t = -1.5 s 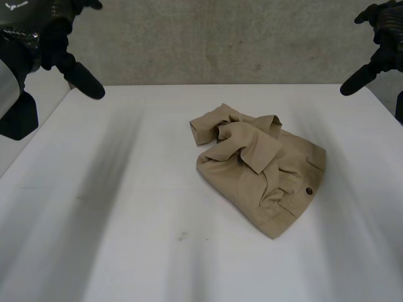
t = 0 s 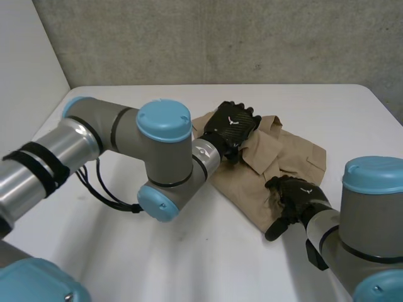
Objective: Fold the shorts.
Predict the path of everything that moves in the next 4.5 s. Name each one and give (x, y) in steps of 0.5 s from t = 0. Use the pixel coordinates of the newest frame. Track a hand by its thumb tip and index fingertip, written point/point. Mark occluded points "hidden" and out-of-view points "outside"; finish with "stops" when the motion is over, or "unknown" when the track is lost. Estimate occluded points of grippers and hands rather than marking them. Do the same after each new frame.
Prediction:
khaki shorts: (261, 168) (243, 167) (224, 166) (219, 171) (218, 174) (214, 170) (210, 163) (208, 154) (208, 150) (208, 150)
left robot hand: (234, 161)/(259, 119) (190, 182)/(206, 138) (145, 203)/(153, 158) (152, 196)/(159, 146) (184, 172)/(191, 130) (163, 161)/(166, 135) (146, 149)/(149, 117) (143, 150)/(147, 102) (138, 162)/(143, 113) (135, 175)/(140, 130)
right robot hand: (269, 237)/(267, 186) (275, 204)/(270, 166) (280, 171)/(272, 146) (279, 171)/(269, 155) (277, 172)/(266, 158) (276, 156)/(263, 138) (272, 146)/(260, 120) (270, 150)/(263, 109) (270, 166)/(264, 125) (270, 181)/(263, 146)

